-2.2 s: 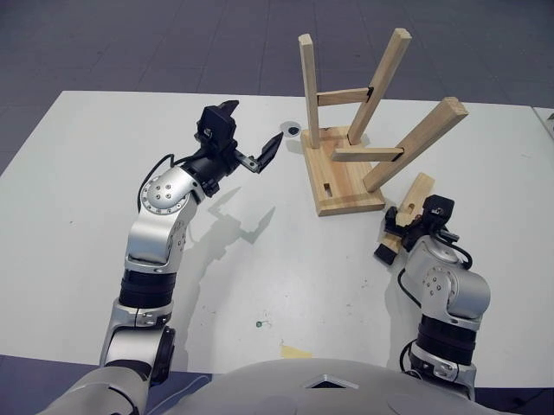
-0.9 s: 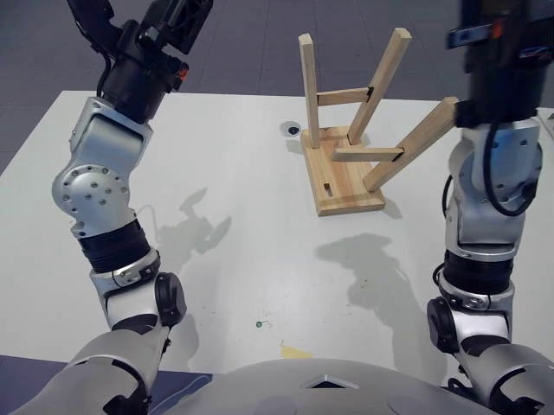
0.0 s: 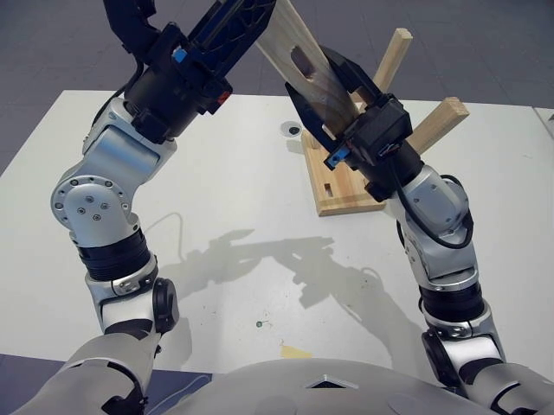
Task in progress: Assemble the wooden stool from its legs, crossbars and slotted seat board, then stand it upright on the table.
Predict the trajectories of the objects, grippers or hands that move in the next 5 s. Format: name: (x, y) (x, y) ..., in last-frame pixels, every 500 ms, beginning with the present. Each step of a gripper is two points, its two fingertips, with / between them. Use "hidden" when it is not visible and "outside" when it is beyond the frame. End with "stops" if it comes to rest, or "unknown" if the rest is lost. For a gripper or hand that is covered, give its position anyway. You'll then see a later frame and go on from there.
wooden stool leg: (299, 57) (297, 58) (284, 34) (259, 17) (233, 34) (206, 51) (209, 65) (219, 79) (229, 93) (238, 110) (247, 125)
wooden stool: (359, 135) (359, 135) (359, 135) (355, 136) (344, 138) (334, 140) (332, 140) (332, 140) (330, 143) stops
left gripper: (247, 0)/(280, 0) (246, 0)/(273, 0) (240, 0)/(267, 0) outside outside (176, 0)/(203, 1) (188, 16)/(214, 17) (203, 35)/(228, 37) (210, 48)/(235, 50) (216, 64)/(240, 67) (224, 80)/(246, 83)
right gripper: (286, 83)/(319, 46) (286, 90)/(321, 54) (290, 98)/(342, 50) (311, 102)/(379, 47) (343, 92)/(406, 52) (375, 82)/(432, 57) (367, 107)/(407, 82) (349, 140)/(369, 112) (338, 149)/(354, 126) (333, 151)/(348, 131) (330, 152)/(347, 132)

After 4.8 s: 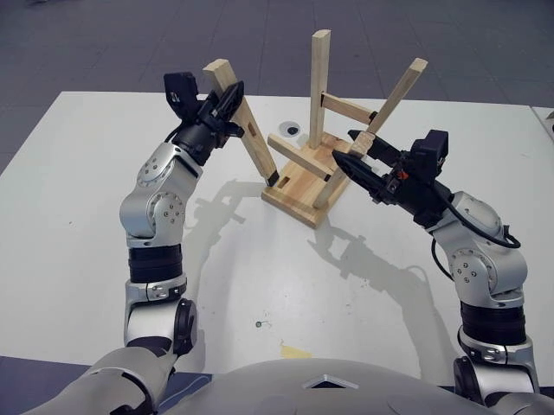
wooden stool leg: (244, 124) (251, 127) (250, 127) (250, 128) (249, 128) (249, 128) (248, 127) (250, 127) (259, 130) (267, 132) (272, 135)
wooden stool: (329, 144) (327, 145) (323, 144) (319, 142) (315, 140) (315, 140) (315, 140) (314, 139) (320, 142) (326, 144) (329, 146)
left gripper: (221, 79)/(243, 81) (229, 83)/(251, 86) (231, 85)/(252, 89) (232, 88)/(253, 91) (233, 90)/(254, 93) (233, 90)/(254, 93) (229, 88)/(250, 93) (235, 89)/(256, 93) (244, 92)/(266, 96) (254, 95)/(276, 100) (259, 98)/(281, 104)
right gripper: (332, 151)/(348, 131) (328, 152)/(345, 132) (323, 151)/(339, 131) (318, 150)/(334, 129) (313, 149)/(329, 128) (313, 148)/(329, 127) (313, 148)/(329, 127) (313, 148)/(330, 127) (317, 138)/(336, 119) (321, 127)/(342, 110) (328, 113)/(351, 100)

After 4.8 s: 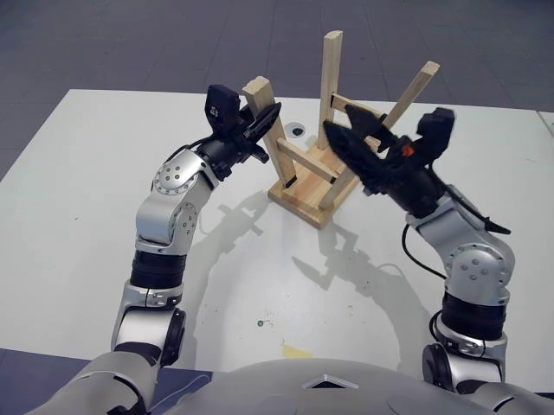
wooden stool leg: (273, 134) (272, 135) (271, 137) (270, 139) (269, 138) (267, 136) (267, 135) (265, 139) (273, 152) (256, 144) (242, 133)
wooden stool: (329, 145) (329, 146) (329, 147) (328, 147) (328, 146) (327, 146) (326, 147) (322, 148) (325, 149) (317, 157) (309, 163)
left gripper: (260, 97)/(281, 103) (258, 99)/(280, 106) (257, 101)/(279, 109) (255, 104)/(277, 112) (253, 106)/(275, 115) (220, 43)/(258, 46) (226, 12)/(276, 18) (253, 32)/(303, 46) (218, 16)/(269, 22) (181, 10)/(231, 3) (181, 71)/(219, 74)
right gripper: (324, 121)/(346, 105) (334, 101)/(359, 92) (344, 81)/(372, 78) (348, 74)/(378, 72) (345, 79)/(375, 76) (341, 54)/(374, 55) (319, 46)/(356, 43) (301, 58)/(341, 48) (364, 66)/(388, 63) (341, 148)/(359, 140) (320, 205)/(341, 186)

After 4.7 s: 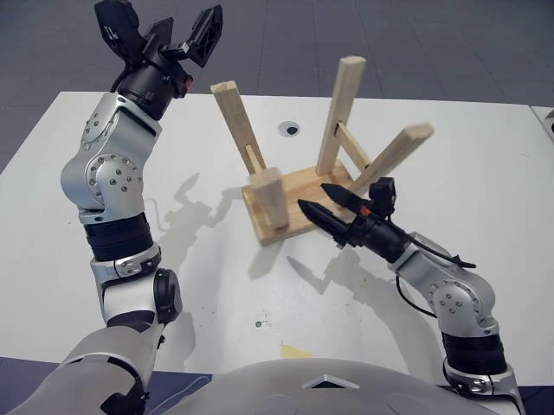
wooden stool leg: (241, 134) (243, 133) (245, 131) (246, 131) (253, 129) (253, 129) (256, 129) (261, 139) (268, 155) (270, 158) (273, 161)
wooden stool: (309, 163) (309, 164) (310, 165) (311, 165) (300, 171) (300, 171) (303, 166) (302, 157) (304, 157) (305, 159) (310, 161)
left gripper: (172, 17)/(220, 5) (186, 107)/(218, 120) (200, 196)/(216, 235) (246, 200)/(253, 242) (246, 197)/(256, 234) (248, 205)/(255, 222) (248, 197)/(255, 210) (247, 170)/(254, 175) (234, 119)/(240, 117) (223, 155)/(235, 178) (231, 178)/(242, 207)
right gripper: (298, 201)/(320, 184) (335, 209)/(355, 188) (372, 217)/(390, 192) (339, 220)/(358, 193) (329, 247)/(344, 218) (327, 235)/(339, 217) (330, 222)/(341, 210) (334, 190)/(342, 187) (345, 160)/(352, 165) (349, 212)/(364, 192) (343, 234)/(361, 207)

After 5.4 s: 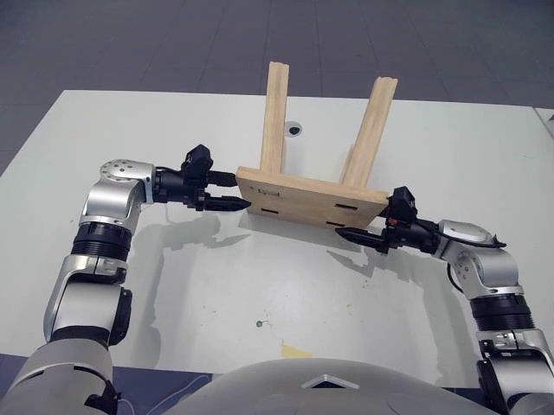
wooden stool leg: (275, 164) (267, 179) (267, 179) hidden (261, 178) (272, 152) (291, 122) (295, 114) (292, 114) (286, 113) (266, 107)
wooden stool: (316, 163) (322, 175) (322, 175) (320, 170) (318, 150) (325, 100) (349, 85) (359, 98) (358, 109) (350, 112) (325, 109)
left gripper: (245, 181)/(252, 204) (255, 205)/(258, 220) (255, 205)/(262, 234) (255, 197)/(262, 218) (246, 152)/(252, 156) (224, 57)/(233, 54) (211, 33)/(222, 32) (219, 44)/(229, 42) (207, 53)/(231, 49) (171, 64)/(219, 58) (167, 69)/(221, 65)
right gripper: (335, 230)/(352, 207) (345, 237)/(360, 214) (357, 234)/(372, 213) (360, 228)/(373, 212) (374, 187)/(381, 184) (401, 89)/(408, 96) (428, 57)/(437, 64) (426, 70)/(436, 78) (425, 95)/(436, 105) (428, 124)/(449, 132) (396, 130)/(430, 133)

